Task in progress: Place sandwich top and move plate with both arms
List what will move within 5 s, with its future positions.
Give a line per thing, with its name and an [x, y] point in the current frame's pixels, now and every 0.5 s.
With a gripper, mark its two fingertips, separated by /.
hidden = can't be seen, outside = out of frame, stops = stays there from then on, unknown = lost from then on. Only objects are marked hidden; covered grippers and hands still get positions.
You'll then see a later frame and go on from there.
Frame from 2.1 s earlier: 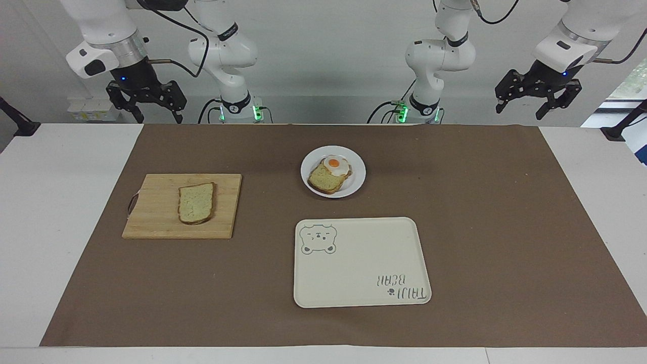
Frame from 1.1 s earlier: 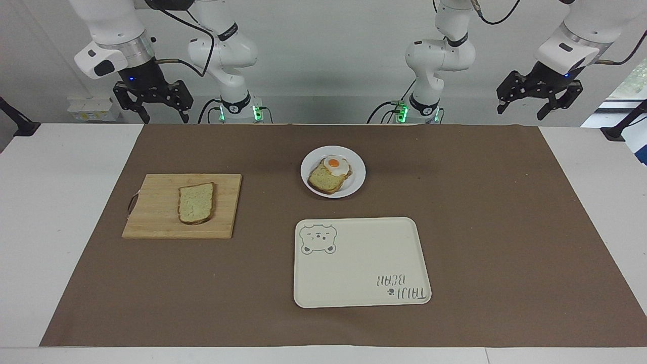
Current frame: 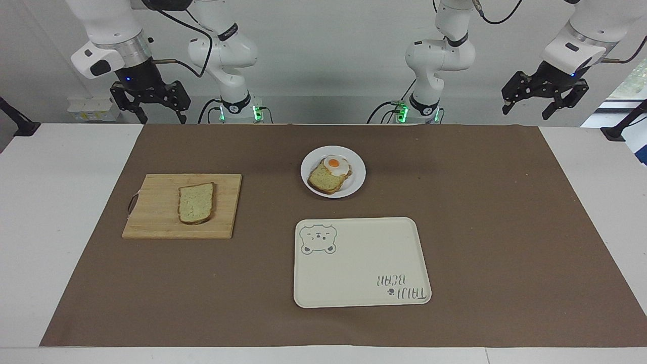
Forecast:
robot's right gripper: [146, 121]/[182, 121] [144, 124]/[181, 125] [140, 130]/[176, 131] [133, 142]/[168, 142] [143, 166]/[176, 166] [153, 195]/[184, 195] [162, 200]/[191, 197] [168, 204]/[195, 201] [172, 205]/[192, 203] [175, 205]/[193, 203] [182, 205]/[186, 205]

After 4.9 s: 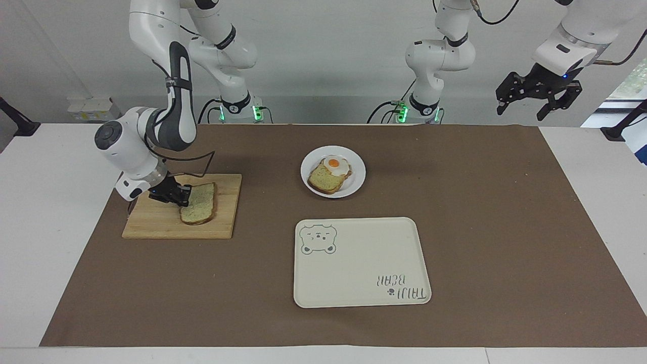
plain bread slice: [198, 203] [198, 205] [192, 191] [205, 182] [256, 176] [301, 169] [332, 168] [332, 166] [337, 169] stops
robot's right gripper: [182, 205]/[186, 205] [182, 205]/[184, 205] [175, 190]/[177, 189] [189, 179]/[191, 179] [240, 174]/[242, 174] [289, 167]/[291, 167] [315, 165]/[317, 165] [318, 164]/[319, 164] [320, 167]/[322, 166] [322, 171]/[324, 171] [315, 175]/[329, 174]

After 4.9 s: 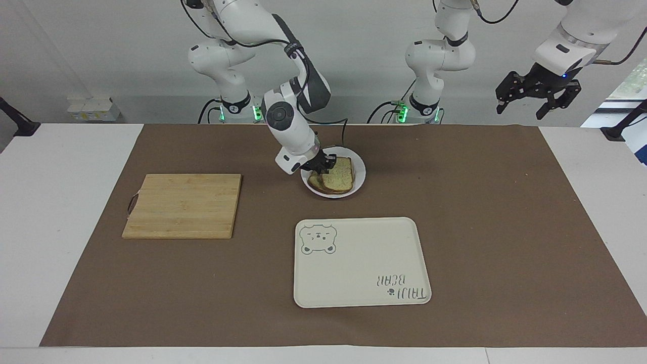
plain bread slice: [338, 174] [337, 174] [336, 173] [336, 173] [336, 173] [336, 173] [336, 172] [339, 175] [355, 199] [371, 234] [373, 260]
round white plate: [334, 172] [334, 172] [334, 172] [334, 172] [334, 172] [334, 172] [333, 171] [336, 175] [351, 199] [366, 234] [368, 258]
bread slice with fried egg: [330, 175] [330, 175] [330, 175] [330, 175] [330, 175] [330, 175] [330, 174] [333, 178] [348, 204] [364, 240] [367, 266]
robot's left gripper: [501, 111]/[538, 115] [484, 111]/[517, 119] [437, 140]/[457, 154] [397, 155]/[409, 170] [368, 166]/[376, 178] [359, 169]/[366, 178] [356, 170]/[357, 171] [363, 174]/[363, 175] [379, 191]/[380, 191] [395, 226]/[396, 226] [397, 249]/[397, 249]
robot's right gripper: [319, 173]/[327, 172] [296, 182]/[323, 179] [265, 185]/[294, 183] [229, 173]/[260, 174] [193, 147]/[223, 150] [163, 131]/[197, 136] [144, 118]/[179, 123] stops

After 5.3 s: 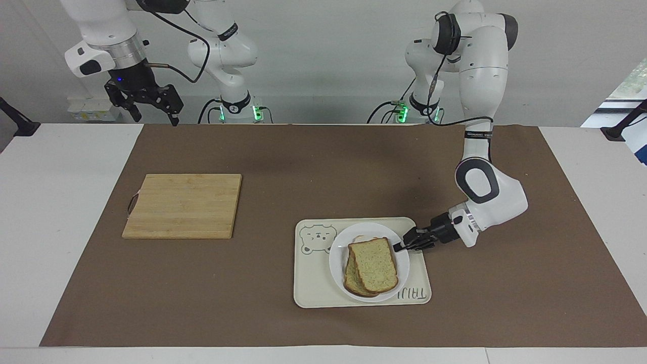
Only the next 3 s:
robot's left gripper: [399, 253]/[405, 256] [448, 239]/[472, 247] [510, 176]/[545, 185] [538, 119]/[578, 127] [552, 108]/[592, 115] [535, 112]/[574, 114] [514, 100]/[552, 103]

